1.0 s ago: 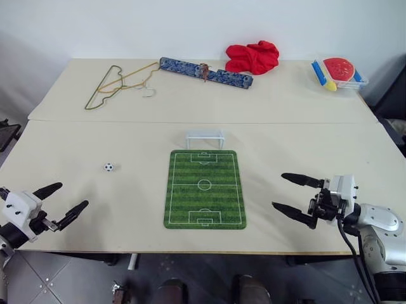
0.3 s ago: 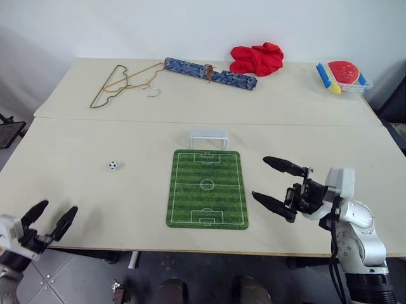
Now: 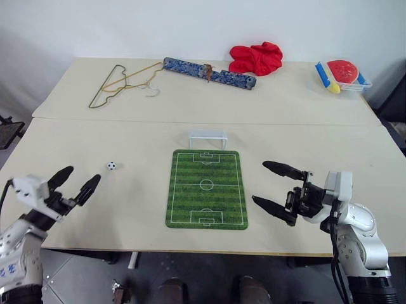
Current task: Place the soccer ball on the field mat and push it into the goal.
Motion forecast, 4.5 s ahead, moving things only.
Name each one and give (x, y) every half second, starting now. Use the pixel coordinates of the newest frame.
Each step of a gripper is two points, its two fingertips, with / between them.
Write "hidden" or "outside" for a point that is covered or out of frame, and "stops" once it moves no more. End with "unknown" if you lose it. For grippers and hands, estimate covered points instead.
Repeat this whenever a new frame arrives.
small soccer ball: (112, 166) (106, 168) (107, 167) (141, 179) (179, 198) (209, 214) (209, 214) (209, 214) (211, 208) (213, 197)
left gripper: (72, 167)/(100, 175) (103, 160)/(124, 167) (108, 163)/(117, 167) (144, 175)/(149, 182) (183, 193)/(186, 204) (215, 206)/(217, 225) (200, 216)/(201, 233) (185, 226)/(185, 240) (203, 227)/(203, 233) (221, 202)/(222, 206)
right gripper: (263, 163)/(252, 196) (261, 168)/(249, 201) (261, 168)/(249, 200) (271, 177)/(260, 210) (283, 187)/(274, 222) (291, 196)/(281, 230) (287, 200)/(283, 239) (284, 204)/(285, 248) (287, 204)/(285, 244) (291, 200)/(282, 237)

